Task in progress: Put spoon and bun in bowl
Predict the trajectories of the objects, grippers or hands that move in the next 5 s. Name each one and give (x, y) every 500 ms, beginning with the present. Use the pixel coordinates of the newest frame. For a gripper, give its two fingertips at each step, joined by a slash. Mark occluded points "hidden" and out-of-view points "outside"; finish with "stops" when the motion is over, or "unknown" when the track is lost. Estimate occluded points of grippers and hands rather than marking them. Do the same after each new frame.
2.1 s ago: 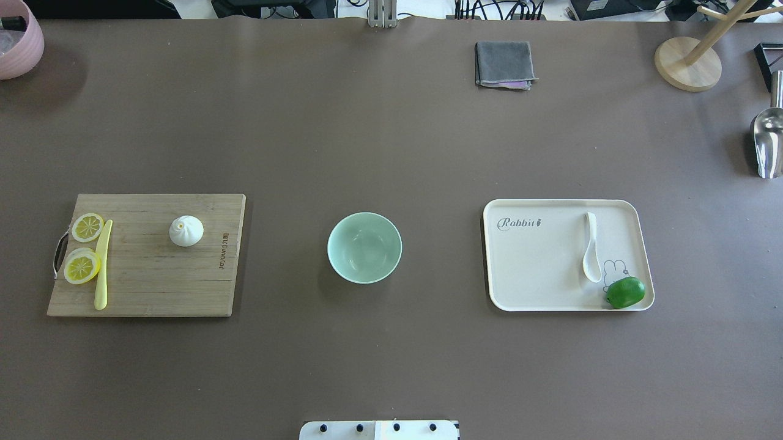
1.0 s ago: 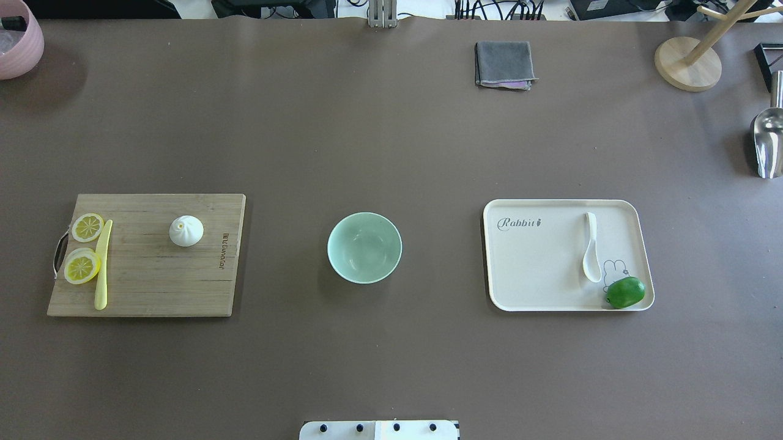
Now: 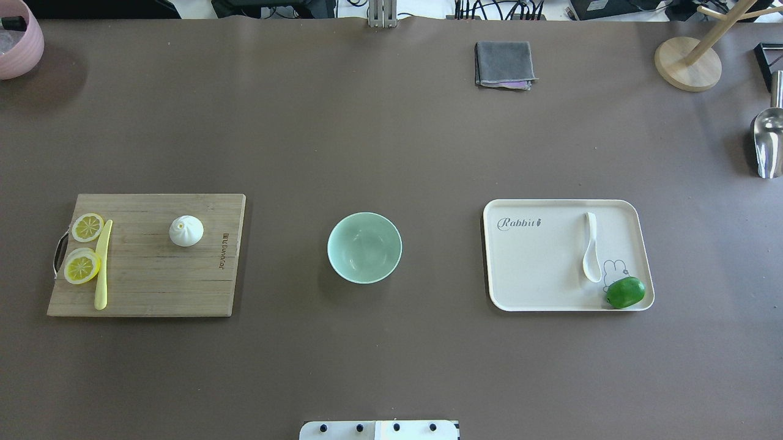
white ceramic spoon: (592, 248) (592, 248) (592, 248) (592, 248) (592, 248) (592, 248) (592, 248) (575, 246) (502, 234) (454, 237) (406, 241)
robot's left gripper: outside outside outside outside outside outside outside outside outside (66, 151)/(110, 145) (130, 163)/(173, 155)
robot's right gripper: outside outside (709, 146)/(749, 146) (604, 181)/(644, 185) (571, 217)/(606, 221) (573, 227)/(596, 230) (581, 232)/(598, 234) (580, 229)/(587, 230) (497, 209)/(505, 213) (425, 211)/(433, 216) (393, 208)/(410, 221)

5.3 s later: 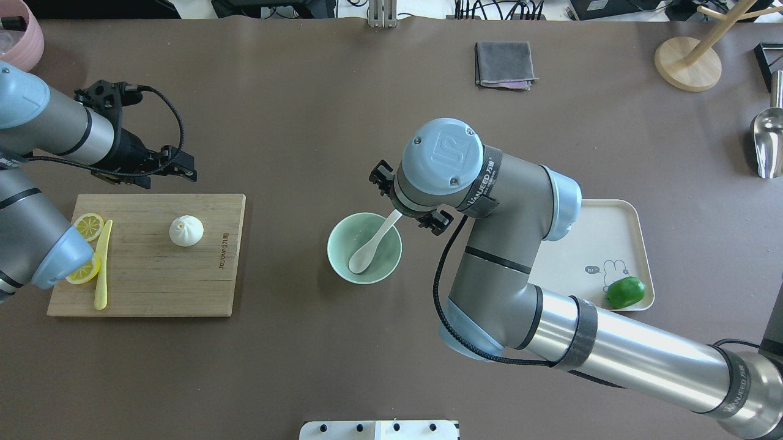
white steamed bun: (186, 231) (186, 231) (187, 231) (191, 230) (246, 208) (348, 228) (347, 256) stops
robot's left gripper: (148, 182)/(192, 176) (166, 219)/(207, 217) (162, 234)/(194, 234) (179, 233)/(192, 233) (239, 212)/(244, 212) (341, 230)/(347, 229) (326, 236)/(361, 229) (215, 185)/(258, 185) (59, 140)/(100, 150) outside outside
robot's right gripper: (388, 193)/(420, 220) (405, 169)/(442, 201) (416, 163)/(453, 195) (424, 162)/(461, 193) (466, 154)/(506, 185) (517, 144)/(560, 171) (530, 144)/(573, 171) (565, 156)/(613, 175) (648, 160)/(701, 169) (758, 158)/outside outside

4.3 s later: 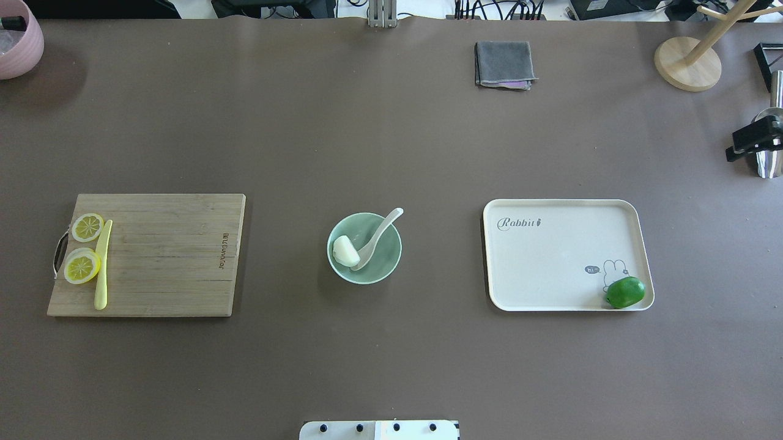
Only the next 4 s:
robot's right gripper: (728, 157)/(781, 161) outside outside outside outside outside outside outside outside

